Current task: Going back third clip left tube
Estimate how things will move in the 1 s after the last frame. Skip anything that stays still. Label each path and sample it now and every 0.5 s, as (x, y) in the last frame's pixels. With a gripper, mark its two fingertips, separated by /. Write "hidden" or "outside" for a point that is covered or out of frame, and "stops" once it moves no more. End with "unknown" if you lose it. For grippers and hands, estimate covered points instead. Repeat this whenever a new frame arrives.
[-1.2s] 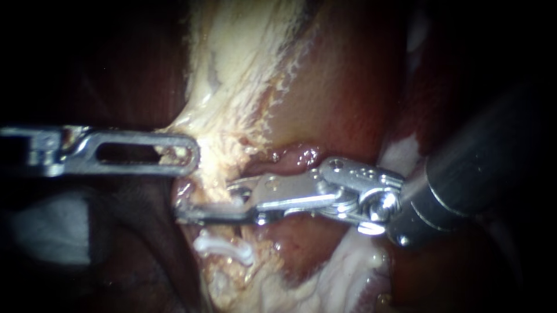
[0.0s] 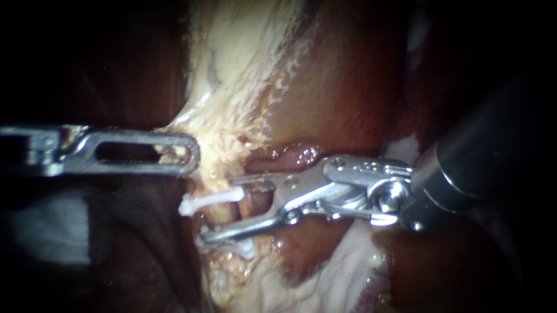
right gripper: (230, 180)/(199, 237) (294, 176)/(299, 242) (349, 157)/(357, 229)

